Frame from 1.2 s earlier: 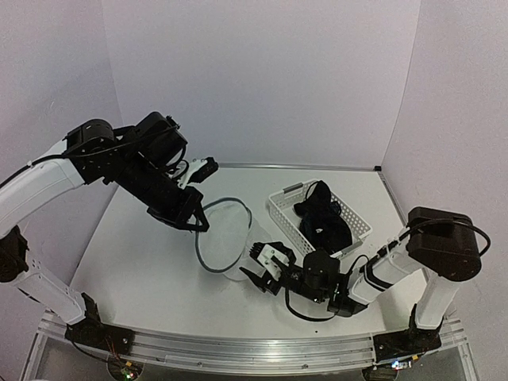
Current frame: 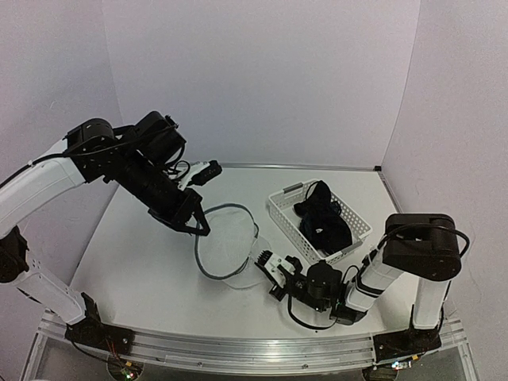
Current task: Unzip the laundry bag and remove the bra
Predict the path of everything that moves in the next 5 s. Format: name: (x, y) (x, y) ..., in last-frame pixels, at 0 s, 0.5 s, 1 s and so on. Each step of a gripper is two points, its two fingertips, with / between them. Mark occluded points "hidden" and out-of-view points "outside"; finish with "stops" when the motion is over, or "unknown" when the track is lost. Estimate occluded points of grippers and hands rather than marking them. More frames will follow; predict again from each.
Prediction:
white mesh laundry bag: (233, 247) (230, 260) (229, 273) (226, 277) (220, 272) (221, 274) (228, 273) (236, 271) (236, 268) (234, 270) (235, 272)
robot's left gripper: (206, 231)/(207, 231) (202, 239)/(203, 239) (200, 243)/(205, 241) (188, 257)/(204, 257) (193, 263)/(208, 262) (199, 277)/(215, 276) (200, 274)/(217, 274) (207, 263)/(225, 263) (202, 246)/(221, 245) (184, 244)/(204, 245) (180, 242)/(201, 243)
robot's right gripper: (257, 263)/(257, 262) (261, 280)/(262, 279) (260, 290)/(260, 289) (257, 291)/(257, 291) (246, 286)/(246, 285) (240, 287)/(245, 277) (253, 288)/(263, 269) (268, 278)/(282, 256) (236, 249)/(250, 234) (228, 260)/(237, 252) (231, 279)/(240, 272)

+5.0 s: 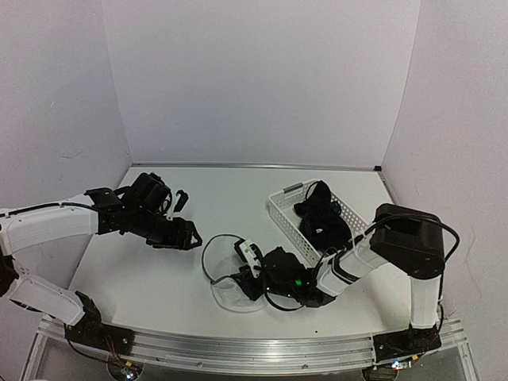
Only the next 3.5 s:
white mesh laundry bag: (236, 273) (227, 262) (236, 246) (243, 251) (245, 253) stops
robot's left gripper: (180, 242)/(201, 243) (178, 240)/(198, 240) (168, 228)/(191, 228) (167, 225)/(189, 225) (165, 222)/(188, 221) (153, 199)/(186, 200) (137, 184)/(168, 182) (107, 169)/(137, 160)
robot's right gripper: (231, 278)/(240, 271) (221, 266)/(233, 259) (226, 253)/(241, 245) (235, 260)/(255, 250) (238, 242)/(262, 230) (269, 211)/(300, 201) (329, 175)/(359, 178) (351, 191)/(379, 196)

